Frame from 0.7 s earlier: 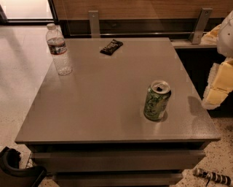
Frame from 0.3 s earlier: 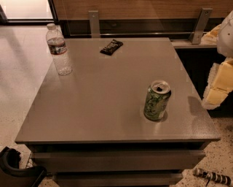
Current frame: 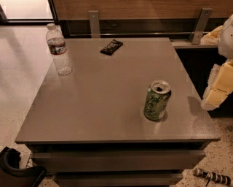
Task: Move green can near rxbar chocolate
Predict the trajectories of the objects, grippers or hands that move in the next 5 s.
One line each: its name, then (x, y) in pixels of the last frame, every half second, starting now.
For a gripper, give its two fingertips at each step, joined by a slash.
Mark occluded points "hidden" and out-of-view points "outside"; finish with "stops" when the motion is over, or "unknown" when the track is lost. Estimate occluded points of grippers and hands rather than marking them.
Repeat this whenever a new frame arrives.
green soda can: (157, 101) (157, 101) (157, 101) (157, 101) (157, 101) (157, 101) (157, 99) (156, 97) (156, 97) (155, 94) (155, 77)
white robot gripper with yellow fingers: (204, 106)/(201, 40) (201, 121)/(199, 56) (190, 127)/(191, 66) (175, 126)/(177, 68) (164, 119)/(168, 66) (157, 116)/(163, 68) (153, 109)/(160, 78) (149, 102)/(156, 85) (148, 102)/(155, 84) (148, 98)/(155, 81) (148, 80)/(154, 65)

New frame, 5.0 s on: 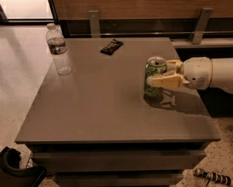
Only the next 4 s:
green soda can: (155, 77) (150, 57) (143, 41) (136, 32) (134, 34) (132, 38) (128, 43) (127, 43) (126, 43)
white robot gripper with yellow fingers: (148, 80)/(154, 65) (143, 60)/(148, 47) (136, 43)/(140, 32) (129, 32)/(134, 24) (127, 34)/(131, 26) (125, 38)/(130, 31) (121, 42)/(126, 36) (120, 42)/(125, 36) (119, 43)/(124, 36)

